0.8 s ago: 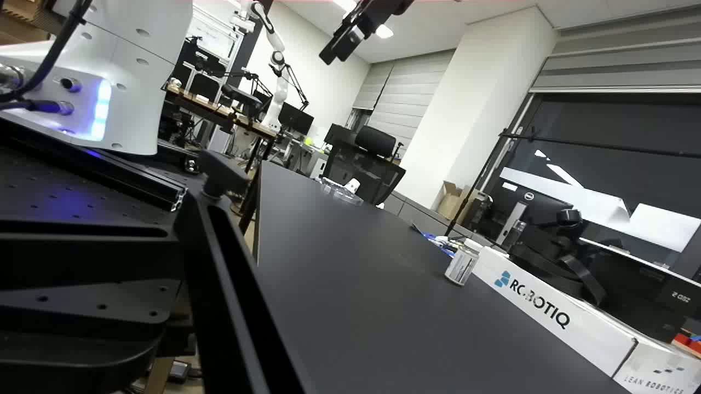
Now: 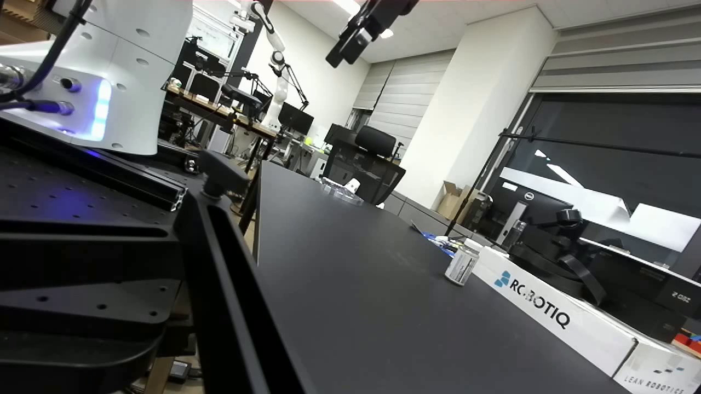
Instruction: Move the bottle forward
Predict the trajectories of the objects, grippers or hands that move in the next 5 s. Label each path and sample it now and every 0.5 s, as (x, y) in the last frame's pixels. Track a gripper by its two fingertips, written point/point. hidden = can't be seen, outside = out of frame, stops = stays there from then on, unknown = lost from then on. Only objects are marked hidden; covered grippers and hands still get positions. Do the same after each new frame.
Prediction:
small clear bottle with white cap: (462, 263) (462, 263) (462, 263) (462, 263) (462, 263) (462, 263) (462, 263) (462, 263) (462, 263) (461, 264) (470, 227)
gripper: (347, 60)/(332, 65) (463, 78)/(439, 84) (531, 106)/(513, 109) (530, 107)/(512, 110) (531, 151)/(517, 148) (522, 193)/(512, 187) (512, 220)/(501, 213) (495, 239)/(485, 231) (483, 250)/(475, 243) (476, 253)/(472, 249) (487, 221)/(481, 218)

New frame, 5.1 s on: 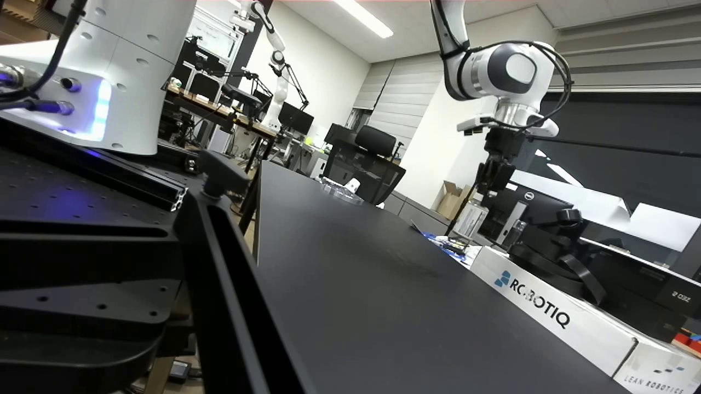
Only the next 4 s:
small clear bottle with white cap: (472, 217) (416, 178) (356, 158) (327, 162) (317, 172) (312, 181) stops
gripper: (486, 207)/(479, 204) (429, 168)/(423, 165) (368, 148)/(362, 145) (341, 153)/(335, 148) (329, 164)/(322, 159) (327, 172)/(318, 167) (325, 175)/(315, 171) (329, 174)/(315, 167) (343, 155)/(325, 147)

